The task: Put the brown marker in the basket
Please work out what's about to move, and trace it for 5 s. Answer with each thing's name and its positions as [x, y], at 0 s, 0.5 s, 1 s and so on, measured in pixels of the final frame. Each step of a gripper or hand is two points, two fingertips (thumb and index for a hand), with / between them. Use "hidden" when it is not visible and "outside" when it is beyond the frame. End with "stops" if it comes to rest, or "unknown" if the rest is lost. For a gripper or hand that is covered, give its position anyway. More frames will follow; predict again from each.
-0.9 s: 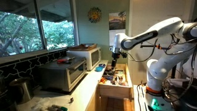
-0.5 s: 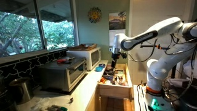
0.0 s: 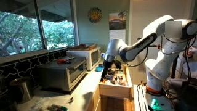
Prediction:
brown marker: [54, 109] [54, 109] [54, 109] [54, 109] [54, 109] hidden hidden hidden hidden [53, 109] [49, 107]
human hand: [189, 51]/[186, 54] outside [181, 56]/[179, 58] [182, 55]/[179, 57] [174, 55]/[171, 56] [174, 55]/[171, 57] [175, 56]/[172, 58] [175, 57]/[172, 58] [175, 53]/[172, 55] [177, 50]/[174, 52] [183, 48]/[180, 50]
gripper: [103, 76]/[101, 81] [92, 76]/[89, 82] [87, 82]/[82, 88] [78, 87]/[71, 93] [76, 90]/[68, 97] [68, 98]/[59, 107] [62, 102]/[52, 110] [58, 106]/outside [56, 107]/[53, 110] [55, 104]/[53, 106] [43, 105]/[41, 107]

